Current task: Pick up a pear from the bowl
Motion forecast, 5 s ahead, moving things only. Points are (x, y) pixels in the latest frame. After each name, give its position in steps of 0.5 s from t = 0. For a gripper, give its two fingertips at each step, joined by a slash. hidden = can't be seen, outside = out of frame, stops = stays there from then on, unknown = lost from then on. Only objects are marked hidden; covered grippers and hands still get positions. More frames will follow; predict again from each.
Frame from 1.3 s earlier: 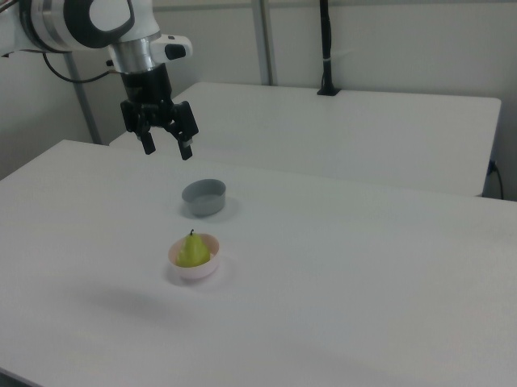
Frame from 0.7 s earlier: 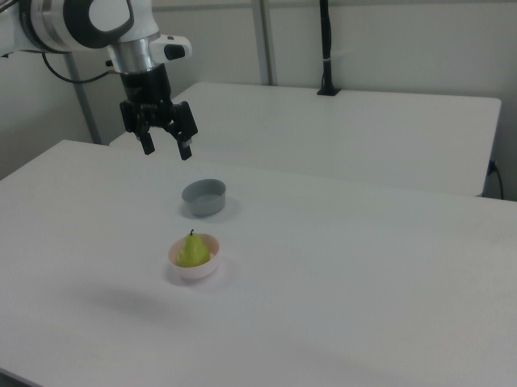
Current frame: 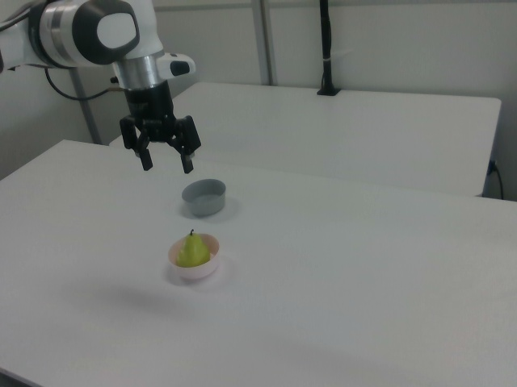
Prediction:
green pear: (193, 253) (193, 253) (193, 253) (193, 253) (192, 253) (192, 247) (193, 228) (194, 210) (227, 217) (251, 233) (267, 248)
gripper: (188, 171)/(151, 169) (200, 210)/(162, 209) (211, 242)/(175, 241) (207, 249)/(174, 248) (208, 255)/(177, 254) (205, 254)/(180, 254) (205, 232)/(179, 232) (203, 205)/(176, 204) (241, 217)/(214, 214) (275, 237)/(248, 234) (294, 263)/(267, 260)

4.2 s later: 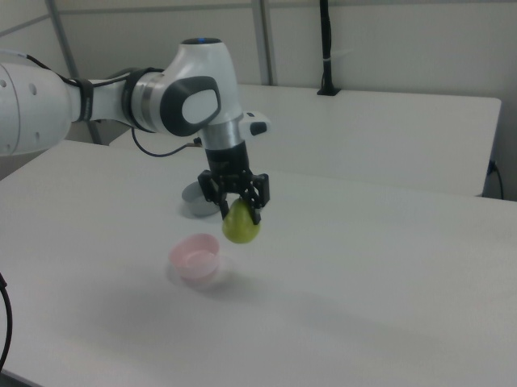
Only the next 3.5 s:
green pear: (241, 222) (256, 237) (271, 253) (284, 266) stops
gripper: (255, 222)/(228, 219) (282, 247)/(255, 243) (297, 266)/(271, 263) (304, 261)/(268, 257) (273, 220)/(238, 216) (194, 174)/(161, 172) (177, 157)/(143, 154) (180, 159)/(146, 155)

